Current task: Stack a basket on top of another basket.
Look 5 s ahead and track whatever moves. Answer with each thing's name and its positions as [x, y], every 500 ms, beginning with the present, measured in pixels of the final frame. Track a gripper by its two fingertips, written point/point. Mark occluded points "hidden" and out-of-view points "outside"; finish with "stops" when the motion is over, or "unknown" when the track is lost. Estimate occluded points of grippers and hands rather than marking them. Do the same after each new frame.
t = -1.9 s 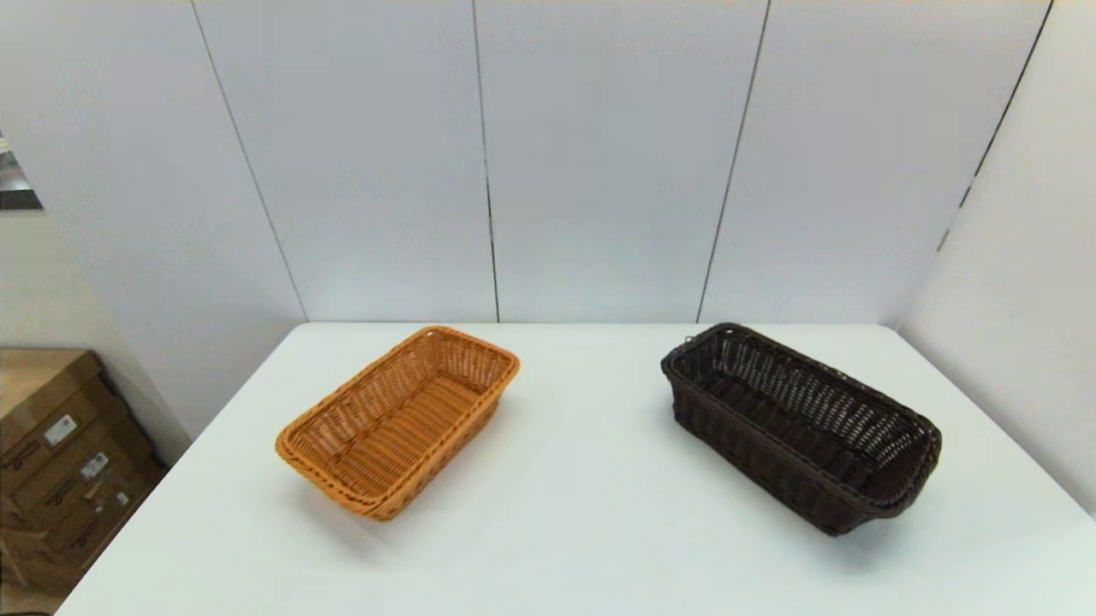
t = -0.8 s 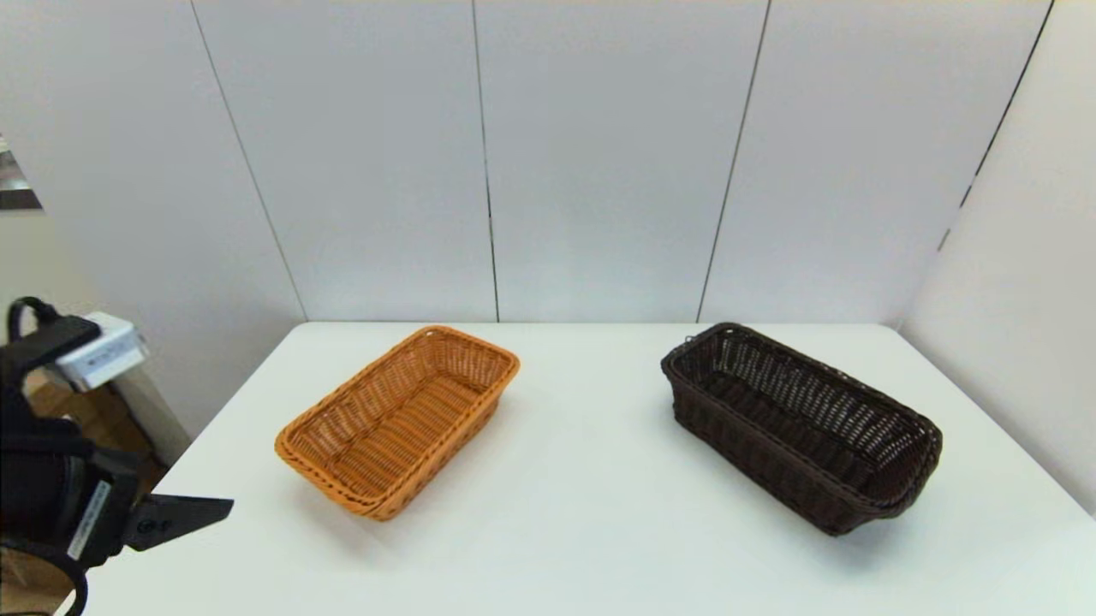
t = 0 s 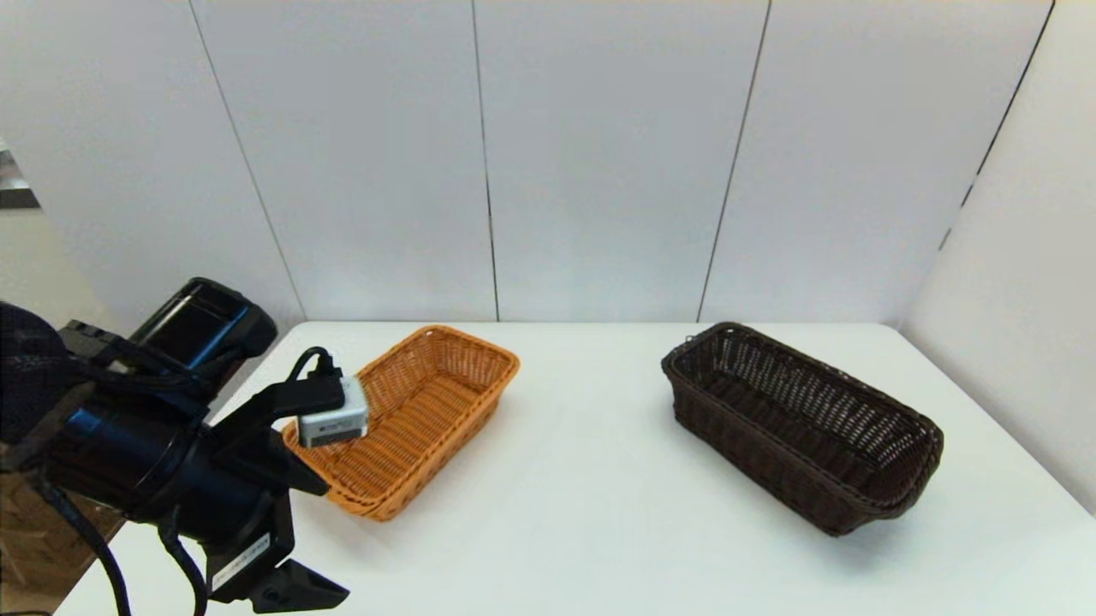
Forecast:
robot's left gripper: [322, 495]/[345, 592] [280, 483]/[296, 579] [293, 450]/[305, 540] [297, 457]/[311, 546] [272, 479]/[340, 521] [243, 526]/[353, 487] [236, 529]/[325, 454] [264, 508]/[339, 440] [283, 514]/[352, 451] [292, 532]/[356, 473] [320, 503]/[334, 490]

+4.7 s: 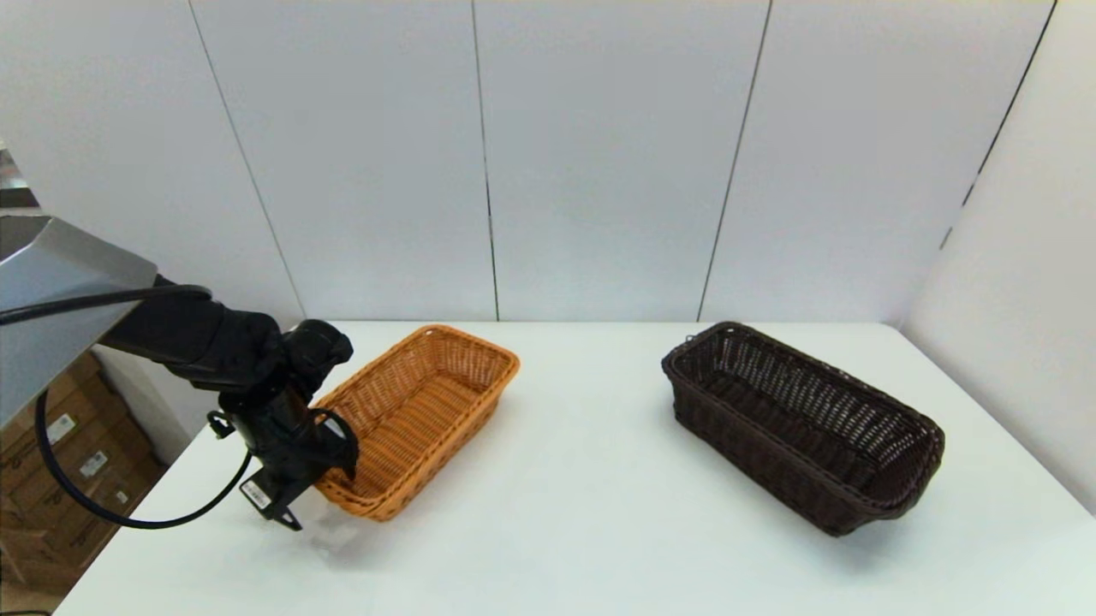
orange wicker basket: [399, 423] [401, 423] [402, 423] [401, 400] [425, 431] [455, 476] [484, 471] [511, 463] [522, 473] [533, 483] [536, 486]
robot's left gripper: [302, 523]/[349, 480] [322, 500]/[332, 491] [325, 489]/[335, 480] [319, 458]/[328, 448] [337, 452]/[348, 444] [340, 466]/[353, 464] [376, 451]/[387, 449] [408, 459]/[419, 457] [426, 469]/[436, 468] [430, 474]/[439, 472] [416, 478]/[457, 472]

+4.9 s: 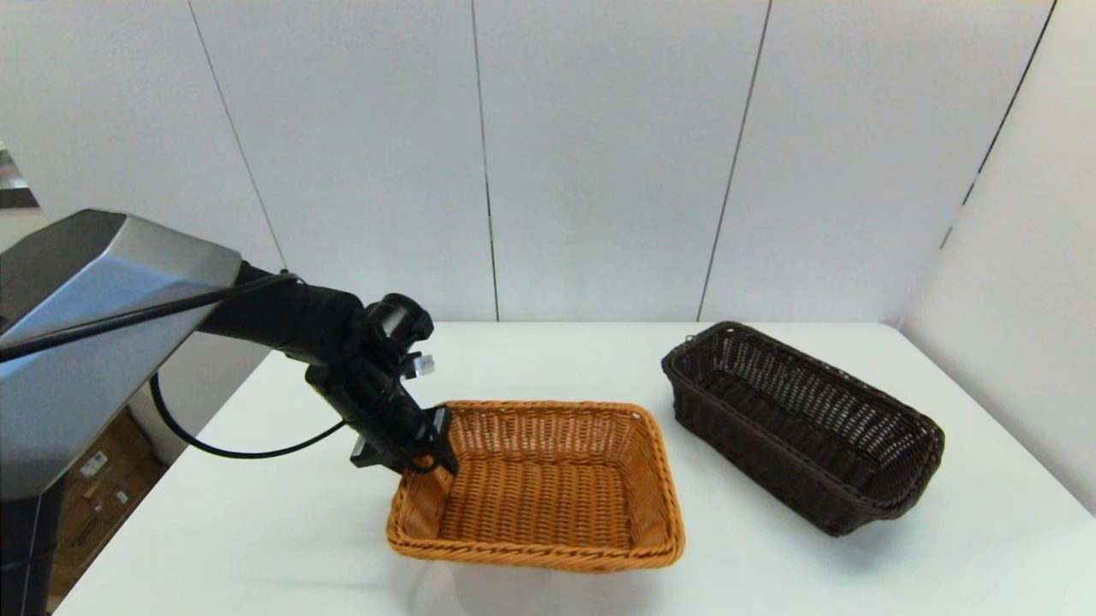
robot's left gripper: [421, 478]/[453, 472] [406, 464]/[462, 455] [351, 439]/[421, 424] [226, 425]/[311, 403] [69, 508]/[176, 489] outside outside outside outside outside outside

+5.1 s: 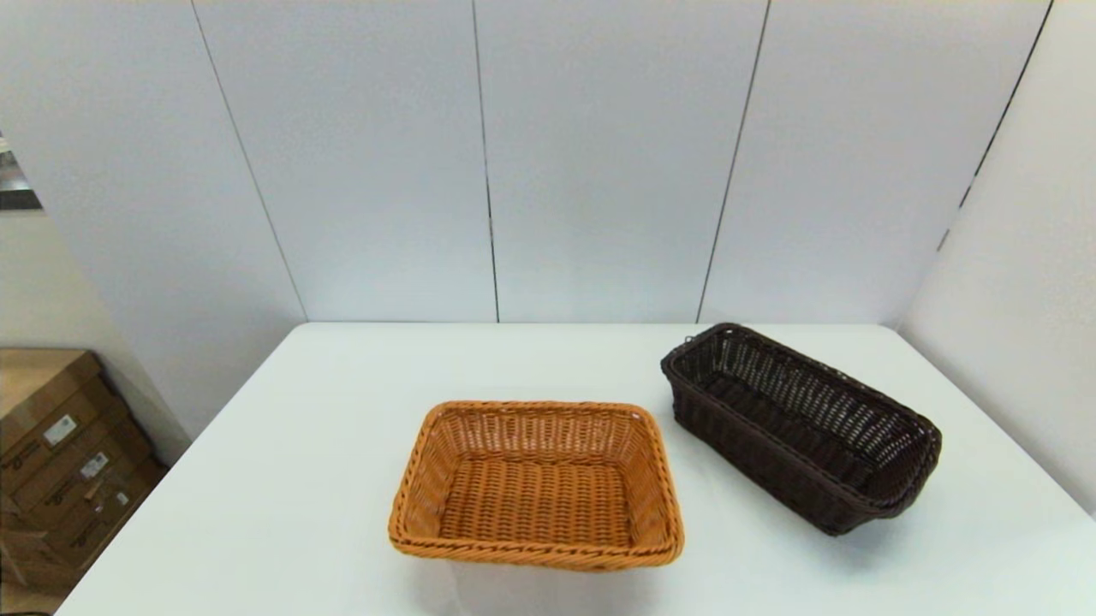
robot's right gripper: outside outside outside [1063, 427]/outside [904, 429]/[1014, 479] [841, 441]/[942, 497] [859, 458]/[957, 518] [844, 474]/[938, 530] [829, 486]/[920, 541] [836, 485]/[898, 525] [859, 499]/[872, 508]

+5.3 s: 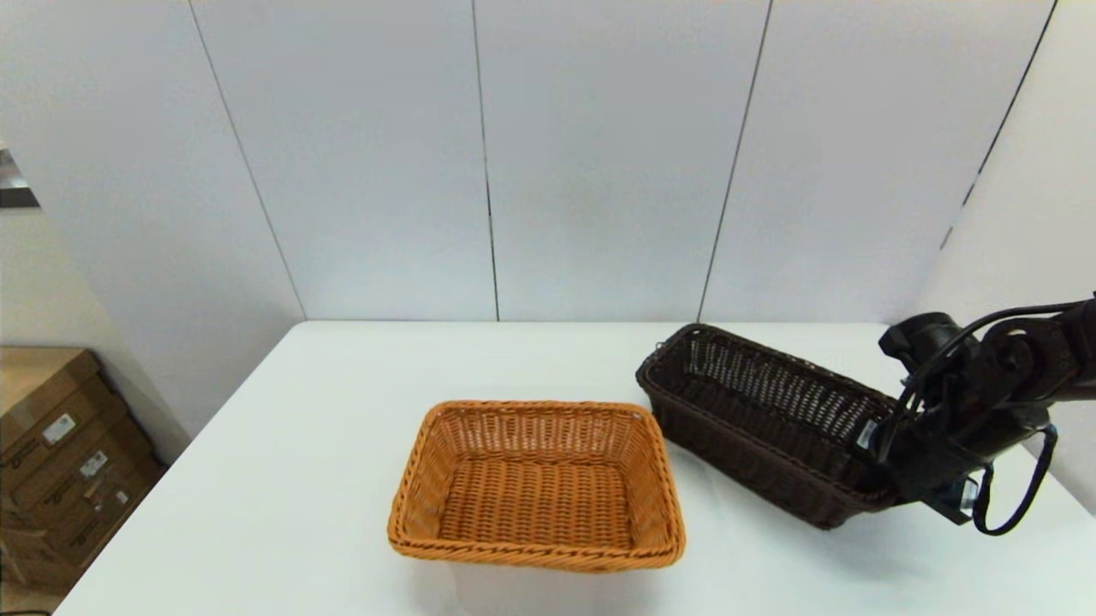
dark brown wicker basket: [784, 424] [794, 420] [802, 394] [810, 367] [819, 341] [785, 378] [734, 403] [674, 423] [619, 436] [575, 427] [538, 420]
robot's right gripper: [860, 494]/[872, 503] [871, 473]/[881, 482] [879, 455]/[889, 465] [891, 437]/[901, 447] [904, 402]/[913, 413] [909, 425]/[920, 436] [872, 458]/[884, 466] [796, 434]/[807, 440] [745, 425]/[757, 430] [692, 420]/[703, 425] [655, 403]/[666, 408]

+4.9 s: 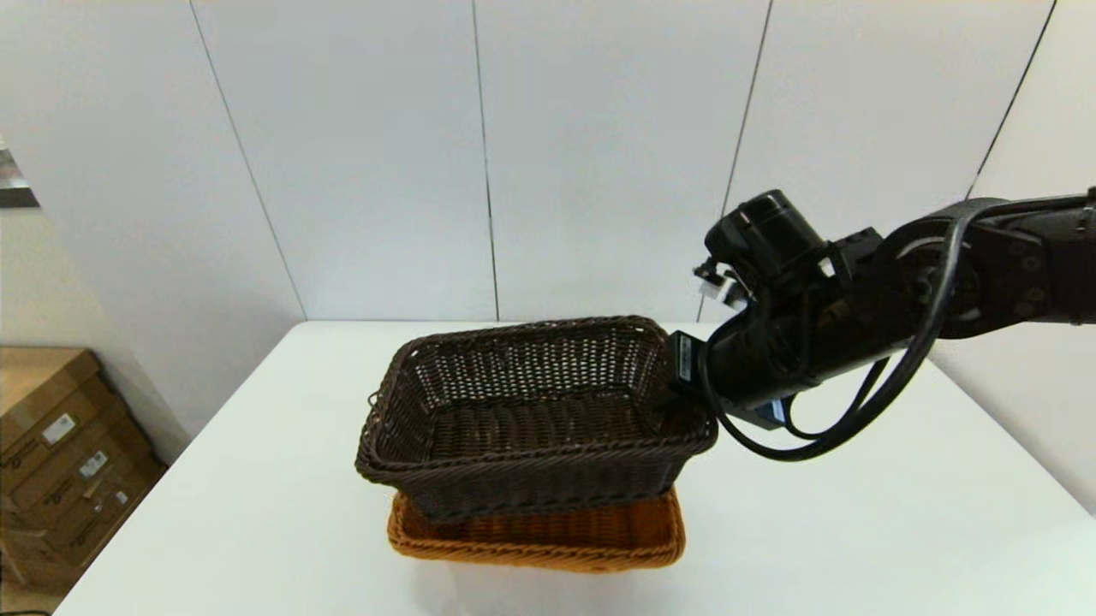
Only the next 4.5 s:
dark brown wicker basket: [538, 419] [539, 426] [541, 433] [537, 437] [537, 442] [537, 449] stops
robot's right gripper: [658, 407]/[670, 412] [647, 399]/[657, 403] [654, 422]/[665, 426] [649, 432]/[660, 436] [647, 435]/[657, 439] [649, 451]/[660, 456] [644, 453]/[674, 465] [631, 434]/[690, 457] [632, 414]/[703, 441] [693, 360]/[764, 401]

